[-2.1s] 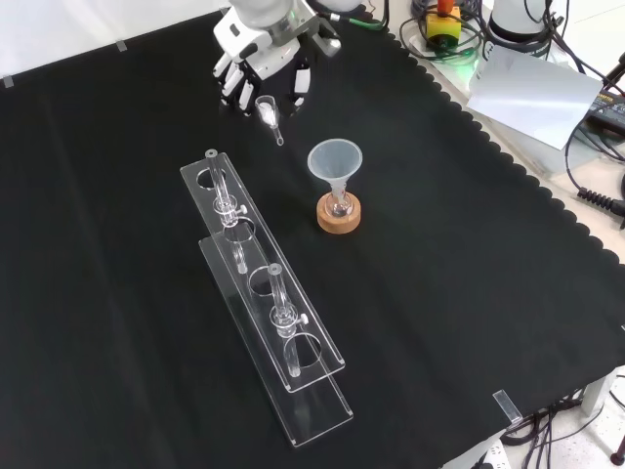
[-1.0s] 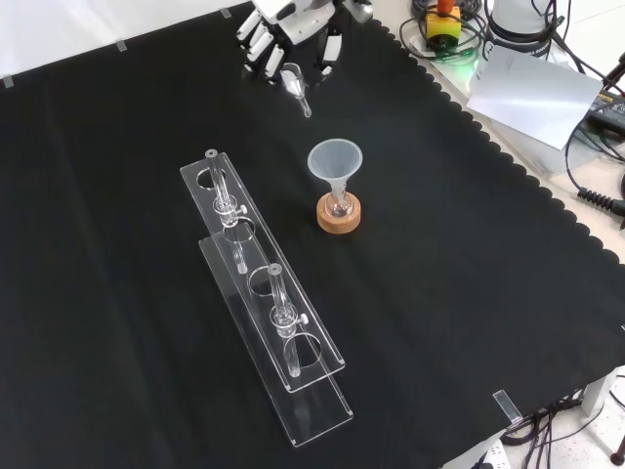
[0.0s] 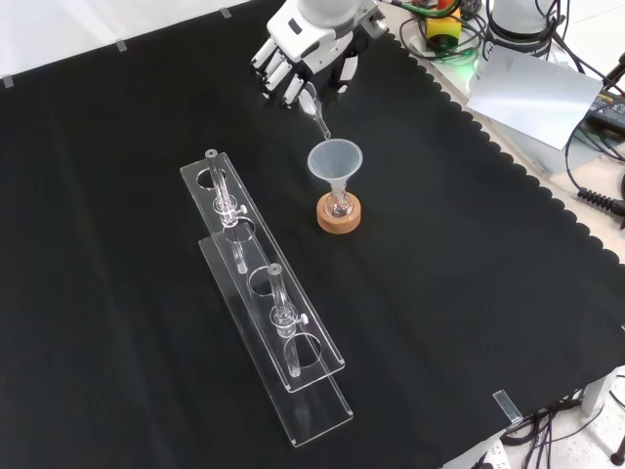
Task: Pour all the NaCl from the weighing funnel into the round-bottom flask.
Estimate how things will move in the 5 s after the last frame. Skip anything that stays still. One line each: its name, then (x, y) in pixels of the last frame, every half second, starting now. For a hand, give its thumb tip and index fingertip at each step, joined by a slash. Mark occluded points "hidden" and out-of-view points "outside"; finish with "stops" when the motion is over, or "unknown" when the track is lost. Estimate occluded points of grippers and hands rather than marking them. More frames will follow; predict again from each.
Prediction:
clear glass weighing funnel: (311, 107) (315, 104) (318, 101) (313, 103) (309, 107) (308, 109) (309, 113) (311, 116) (314, 118) (316, 120) (319, 122)
white NaCl powder: (308, 104) (311, 100) (314, 97) (309, 100) (305, 104) (304, 107) (306, 111) (309, 114) (311, 116) (313, 119) (318, 125)
white five-fingered robot hand: (333, 100)/(290, 107) (336, 95)/(293, 103) (339, 91)/(296, 100) (334, 94)/(292, 103) (329, 98)/(287, 108) (328, 101)/(285, 111) (330, 103)/(287, 115) (332, 105)/(290, 119) (334, 106)/(293, 121) (335, 107)/(296, 124) (338, 108)/(299, 128)

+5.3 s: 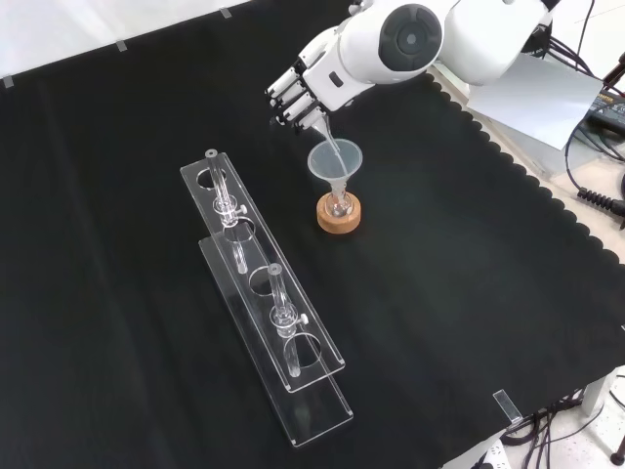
white NaCl powder: (321, 129) (327, 144) (337, 190) (340, 209) stops

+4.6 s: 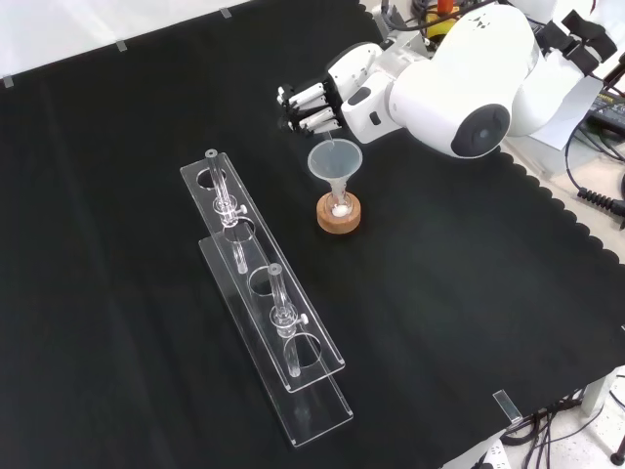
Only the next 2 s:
clear glass weighing funnel: (323, 116) (320, 118) (316, 119) (312, 120) (305, 116)
white five-fingered robot hand: (341, 105)/(305, 133) (337, 105)/(300, 130) (334, 105)/(296, 128) (330, 106)/(291, 125) (324, 104)/(283, 122)

